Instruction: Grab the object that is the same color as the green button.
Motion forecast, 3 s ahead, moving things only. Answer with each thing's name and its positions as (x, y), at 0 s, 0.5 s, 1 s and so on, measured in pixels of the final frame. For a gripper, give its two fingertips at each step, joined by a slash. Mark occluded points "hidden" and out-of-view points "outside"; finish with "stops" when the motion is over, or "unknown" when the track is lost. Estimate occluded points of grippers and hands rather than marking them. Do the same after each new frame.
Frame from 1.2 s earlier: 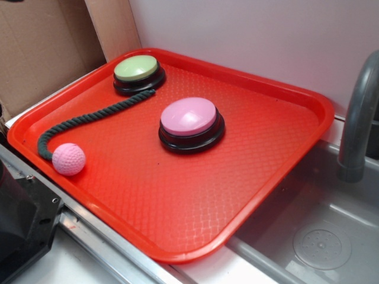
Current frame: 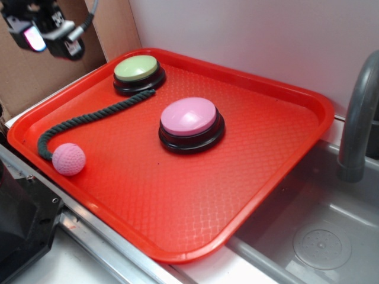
dark green rope: (86, 119) (86, 119) (86, 119) (86, 119) (86, 120) (83, 109) (92, 81)
robot's right gripper: (46, 50)/(76, 55) (58, 86)/(88, 96) (65, 105)/(95, 116) (73, 120)/(96, 127) (78, 121)/(88, 124) (74, 116)/(83, 117) (79, 54)/(90, 55)

